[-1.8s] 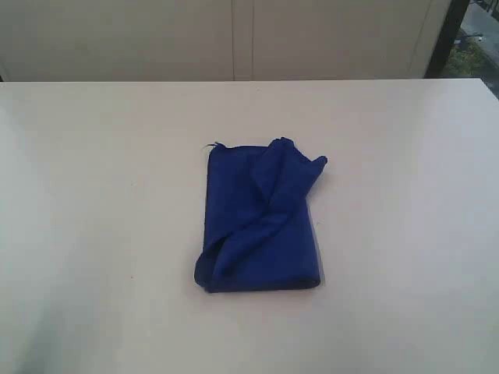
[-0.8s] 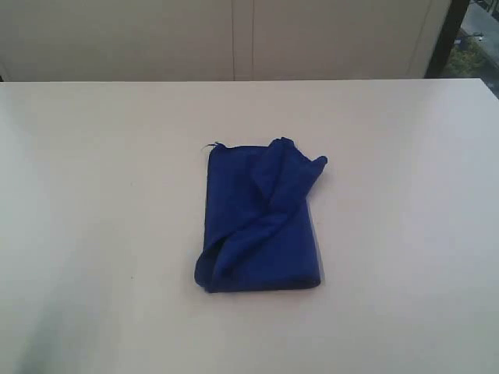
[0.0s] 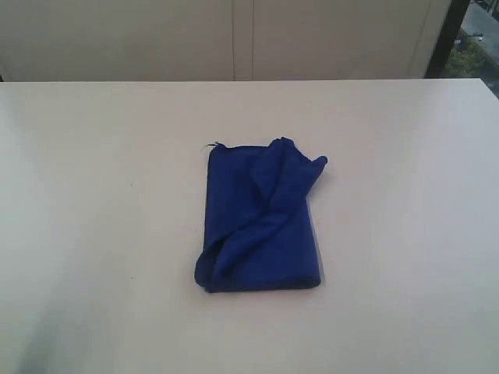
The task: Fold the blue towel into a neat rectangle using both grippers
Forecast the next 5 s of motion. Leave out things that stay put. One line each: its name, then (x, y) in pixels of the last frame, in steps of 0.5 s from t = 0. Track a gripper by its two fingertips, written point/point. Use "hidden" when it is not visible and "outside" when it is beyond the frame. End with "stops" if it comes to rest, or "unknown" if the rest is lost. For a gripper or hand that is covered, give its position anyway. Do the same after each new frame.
robot's right gripper: outside outside (399, 150)/(399, 150) (284, 145)/(284, 145) (244, 140)/(244, 140) (243, 151)/(243, 151) (236, 155)/(261, 151) (248, 160)/(255, 159) (254, 141)/(254, 141) (294, 131)/(295, 131) (326, 127)/(326, 127)

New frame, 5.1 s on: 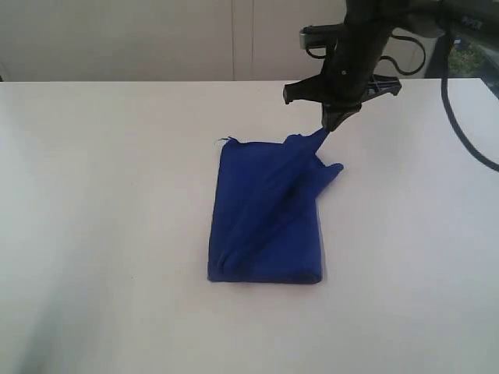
blue towel: (269, 211) (269, 211) (269, 211) (269, 211) (269, 211) (269, 211) (269, 211) (269, 211) (269, 211) (269, 207) (271, 184)
robot's left gripper: outside outside outside outside outside (87, 158)/(90, 158) (196, 125)/(198, 125) (213, 129)/(232, 130) (220, 141)/(242, 145) (232, 146)/(235, 147) (174, 114)/(176, 114)
robot's right gripper: (326, 128)/(326, 127) (324, 128)/(325, 128) (324, 129)/(325, 129) (325, 129)/(325, 129) (325, 131)/(326, 131) (325, 130)/(326, 130) (324, 129)/(324, 129) (324, 129)/(324, 129) (324, 129)/(324, 129) (322, 126)/(323, 126) (359, 75)/(360, 74)

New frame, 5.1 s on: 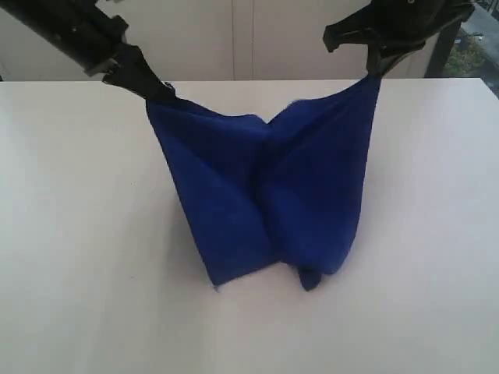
blue towel: (271, 180) (265, 207) (248, 251) (246, 272) (254, 277) (257, 257) (253, 239) (251, 234) stops
robot's left gripper: (162, 102)/(164, 102) (89, 84)/(92, 85) outside outside (45, 162)/(50, 163) (63, 147)/(67, 147) (59, 146)/(62, 146) (59, 150)/(62, 149) (46, 152)/(75, 147) (53, 141)/(75, 141) (73, 185)/(76, 186)
robot's right gripper: (373, 74)/(373, 74) (474, 91)/(475, 91) outside outside (462, 141)/(463, 141) (441, 129)/(442, 129) (433, 134)/(434, 134) (422, 135)/(423, 135) (414, 135)/(437, 134) (418, 133)/(419, 133) (405, 153)/(406, 153)

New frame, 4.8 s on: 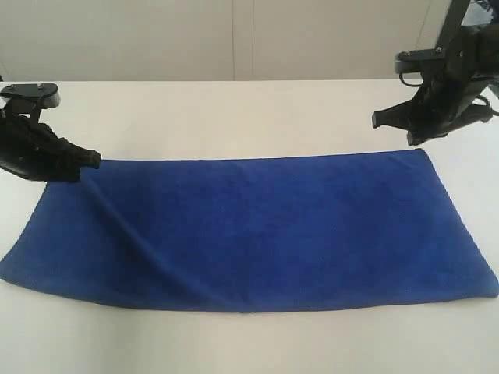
blue towel: (251, 235) (251, 235) (250, 235) (249, 235) (249, 235) (249, 235) (249, 235) (250, 235) (264, 233) (268, 233) (270, 233)
robot's left gripper: (74, 174)/(77, 174) (74, 202)/(76, 202) (64, 218)/(66, 219) (58, 202)/(61, 203) (11, 222)/(14, 222) outside outside/(19, 280) (3, 255)/(8, 255) (75, 218)/(78, 216) (93, 215)/(122, 202) (96, 226)/(124, 217)
robot's right gripper: (411, 141)/(411, 141) (403, 157)/(403, 157) (403, 158)/(404, 158) (404, 158)/(404, 158) (421, 133)/(421, 133) (424, 146)/(425, 146) (423, 152)/(423, 152) stops

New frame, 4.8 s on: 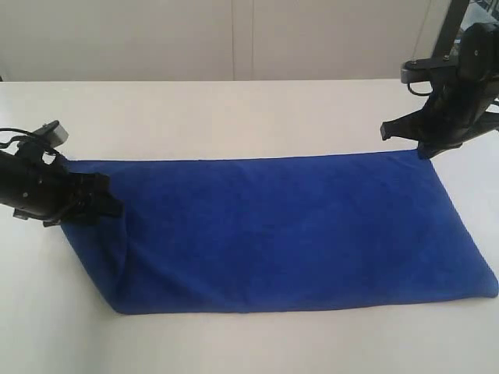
blue towel: (270, 233) (270, 233) (269, 233) (265, 234) (256, 235) (250, 235) (246, 236) stops
robot's left gripper: (93, 223)/(122, 215) (103, 228)/(122, 221) (113, 226)/(116, 225) (102, 222)/(105, 221) (47, 250)/(51, 250) (17, 267)/(21, 267) outside/(36, 274) outside/(4, 288) outside outside outside
robot's right gripper: (421, 156)/(421, 155) (421, 156)/(421, 156) (421, 156)/(421, 156) (422, 158)/(422, 158) (422, 158)/(422, 158) (422, 158)/(422, 158) (422, 158)/(422, 158) (421, 156)/(422, 156) (420, 153)/(420, 153) (420, 153)/(420, 153) (441, 136)/(442, 136)

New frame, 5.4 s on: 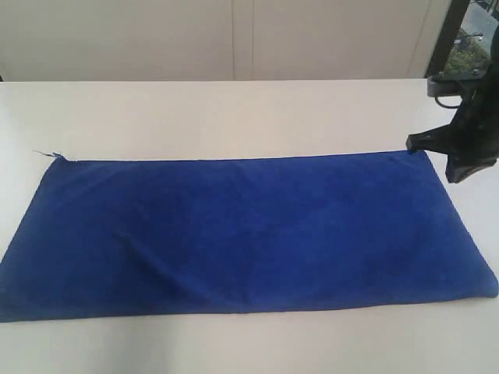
blue towel: (245, 238) (245, 238) (247, 238) (252, 239) (253, 239) (253, 239) (253, 239) (254, 239) (319, 238) (286, 236) (252, 235)
robot's right gripper: (450, 178)/(450, 178) (441, 214)/(441, 214) (452, 226)/(452, 226) (473, 235)/(473, 235) (478, 204)/(478, 204) (465, 191)/(478, 192) (447, 211)/(473, 214) (457, 215)/(458, 216) outside (432, 140)/(433, 140) (317, 134)/(318, 134)

